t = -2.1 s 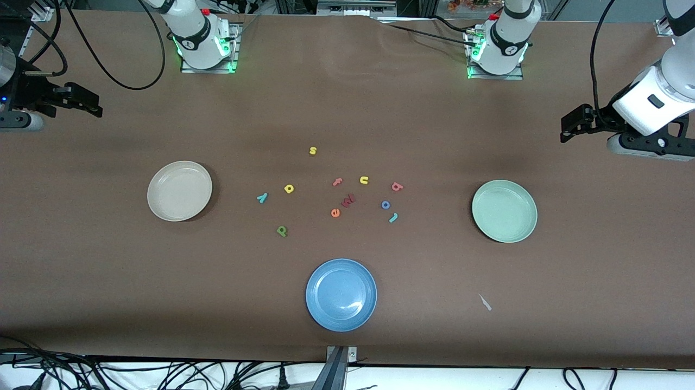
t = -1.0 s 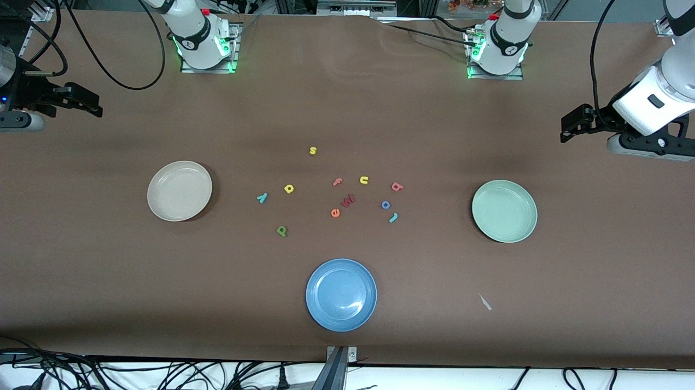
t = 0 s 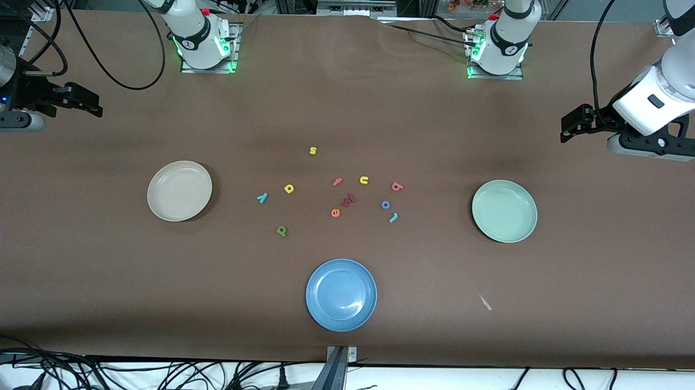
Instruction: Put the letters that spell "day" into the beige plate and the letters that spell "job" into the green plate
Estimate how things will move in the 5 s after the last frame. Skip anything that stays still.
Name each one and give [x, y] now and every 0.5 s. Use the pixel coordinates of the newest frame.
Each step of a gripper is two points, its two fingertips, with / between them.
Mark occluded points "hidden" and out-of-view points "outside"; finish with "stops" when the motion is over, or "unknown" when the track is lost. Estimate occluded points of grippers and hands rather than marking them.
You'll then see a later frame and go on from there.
robot's left gripper: [562, 139]/[605, 144] [562, 139]/[605, 144] [562, 139]/[605, 144] [562, 139]/[605, 144] [562, 139]/[605, 144] [562, 139]/[605, 144] [562, 139]/[605, 144] [561, 139]/[605, 145] [536, 143]/[578, 151] [483, 149]/[521, 159] [437, 175]/[472, 178]
robot's right gripper: [57, 113]/[100, 113] [57, 113]/[100, 113] [57, 113]/[100, 113] [58, 112]/[100, 112] [58, 112]/[100, 112] [58, 112]/[100, 112] [58, 112]/[100, 112] [66, 114]/[108, 113] [86, 123]/[126, 120] [136, 138]/[171, 149] [202, 158]/[227, 179]

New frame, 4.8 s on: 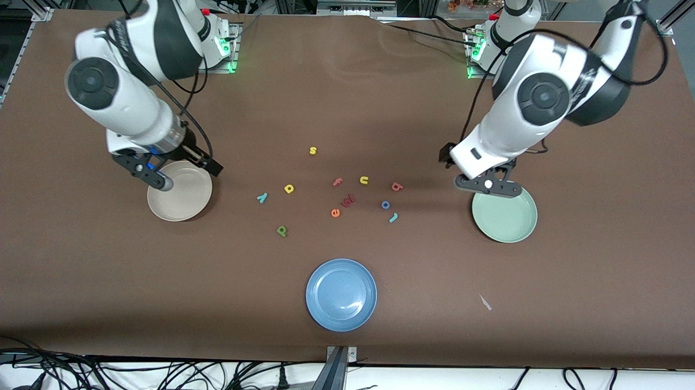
teal letter y: [262, 197] [262, 197] hidden hidden hidden hidden hidden hidden hidden hidden [181, 187]
robot's left gripper: [447, 166]/[484, 172] [410, 190]/[442, 188] [382, 200]/[409, 195] [382, 204]/[398, 202] [373, 203]/[389, 201] [373, 205]/[389, 203] [376, 205]/[388, 203] [379, 204]/[386, 203] [402, 200]/[410, 199] [443, 197]/[452, 196] [484, 200]/[492, 199]
robot's right gripper: [189, 152]/[217, 172] [220, 166]/[241, 187] [251, 180]/[269, 200] [254, 183]/[270, 204] [256, 187]/[270, 205] [258, 193]/[267, 205] [261, 198]/[265, 203] [258, 197]/[263, 202] [210, 187]/[217, 190] [170, 185]/[178, 185] [172, 181]/[193, 184]

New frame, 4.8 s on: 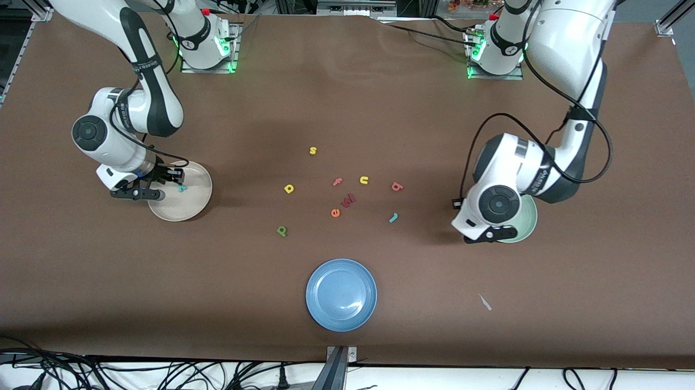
robot's left gripper: [471, 200]/[480, 199] [492, 201]/[500, 200] [491, 204]/[502, 202] [476, 206]/[505, 202] [439, 202]/[471, 201] [410, 202]/[440, 210] [384, 201]/[410, 213] [384, 209]/[407, 223] [390, 214]/[402, 222] [395, 219]/[398, 221] [420, 219]/[424, 221]
robot's right gripper: [165, 182]/[180, 183] [201, 176]/[229, 180] [244, 176]/[269, 188] [271, 180]/[292, 197] [278, 182]/[298, 199] [281, 183]/[297, 198] [287, 189]/[294, 196] [288, 192]/[293, 197] [246, 194]/[253, 198] [209, 189]/[217, 191] [182, 187]/[195, 187]

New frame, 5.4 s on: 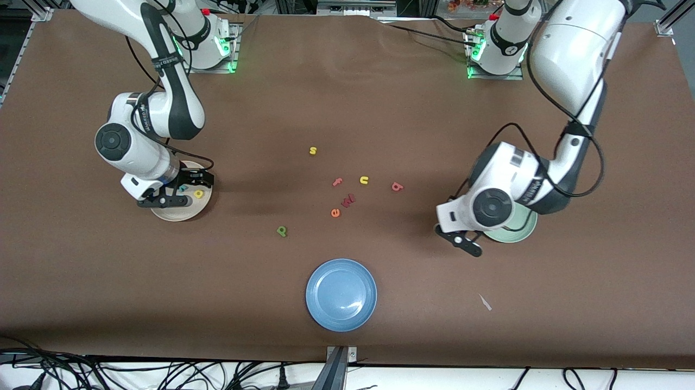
green letter a: [281, 231] [281, 231] [281, 231] hidden hidden hidden hidden hidden hidden hidden [194, 202]
robot's left gripper: [463, 212]/[467, 215] [505, 208]/[509, 210] [520, 203]/[523, 205] [510, 201]/[527, 209] [482, 191]/[509, 204] [438, 185]/[468, 189] [393, 187]/[421, 179] [381, 192]/[402, 175] [383, 190]/[401, 176] [389, 189]/[396, 182] [390, 189]/[396, 184]
robot's right gripper: [179, 187]/[208, 185] [216, 203]/[245, 194] [249, 224]/[276, 211] [263, 233]/[288, 218] [267, 237]/[290, 223] [273, 237]/[287, 229] [276, 236]/[284, 232] [260, 226]/[268, 222] [207, 211]/[216, 210] [189, 204]/[198, 204] [173, 193]/[196, 196]

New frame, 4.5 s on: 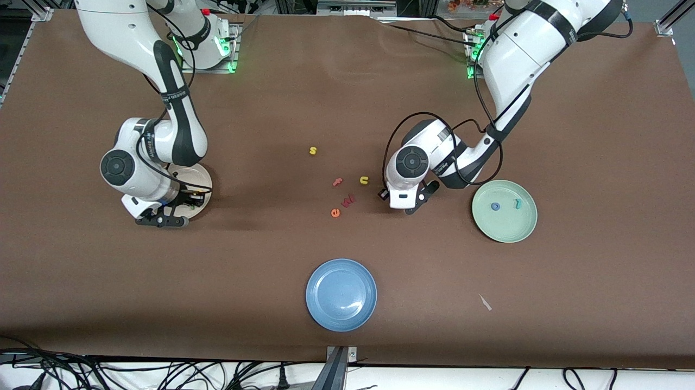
robot's left gripper: [389, 189]/[396, 182] [390, 189]/[396, 184] [394, 193]/[399, 188] [408, 193]/[414, 188] [448, 196]/[456, 192] [481, 200]/[489, 198] [490, 216]/[498, 214] [484, 217]/[496, 214] [481, 216]/[507, 210] [493, 200]/[525, 200] [527, 198]/[562, 208]
robot's right gripper: [189, 203]/[197, 204] [173, 193]/[196, 196] [170, 186]/[199, 191] [168, 182]/[199, 187] [138, 165]/[173, 166] [83, 122]/[125, 120] [60, 125]/[103, 125] [59, 131]/[102, 130] [61, 132]/[104, 131] [61, 131]/[104, 131] [55, 130]/[98, 130]

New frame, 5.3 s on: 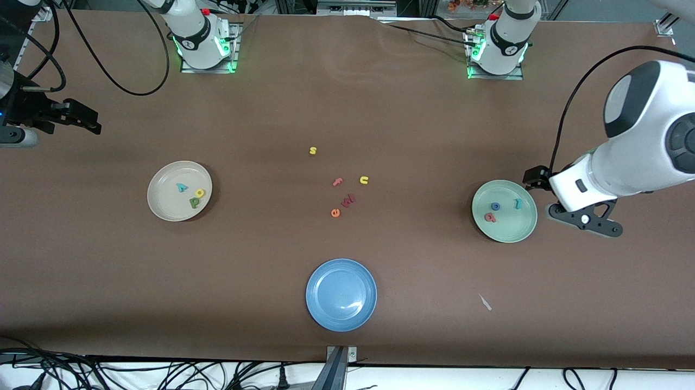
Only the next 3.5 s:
robot's left gripper: [528, 187]/[567, 199] [538, 171]/[578, 184] [551, 168]/[592, 176] [562, 163]/[606, 170] [559, 147]/[602, 153] [562, 145]/[604, 151] stops

